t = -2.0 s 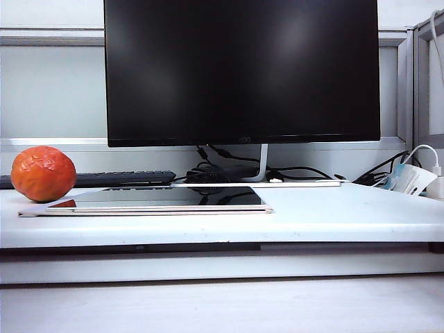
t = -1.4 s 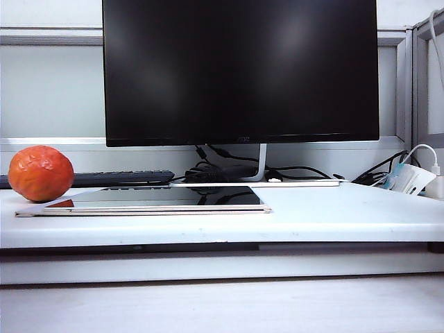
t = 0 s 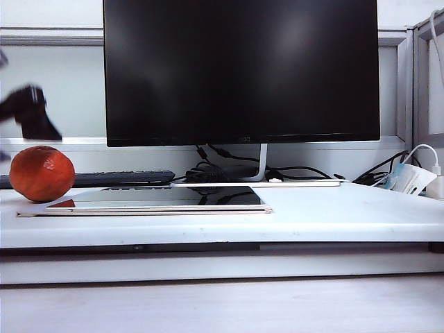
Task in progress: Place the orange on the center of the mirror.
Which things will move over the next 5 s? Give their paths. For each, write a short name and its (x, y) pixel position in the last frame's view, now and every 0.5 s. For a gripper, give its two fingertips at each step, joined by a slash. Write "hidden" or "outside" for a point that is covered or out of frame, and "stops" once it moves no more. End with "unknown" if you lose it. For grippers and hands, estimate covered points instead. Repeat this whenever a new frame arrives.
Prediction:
orange: (43, 174) (40, 174) (38, 174) (71, 163) (144, 136) (160, 166) (160, 166) (167, 166) (164, 166) stops
robot's left gripper: (9, 151)/(62, 132) (17, 175)/(69, 159) (29, 171)/(68, 157) (69, 158)/(98, 139) (148, 126)/(178, 111) (160, 165)/(189, 152) (162, 166)/(191, 153) (164, 180)/(200, 162) (172, 159)/(206, 135) (173, 144)/(206, 118) (172, 84)/(199, 56)

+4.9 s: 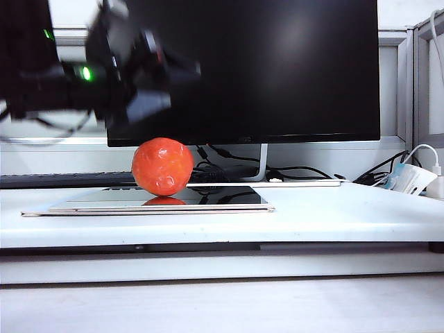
robot's left gripper: (172, 103)/(203, 74) outside outside outside outside outside outside stops

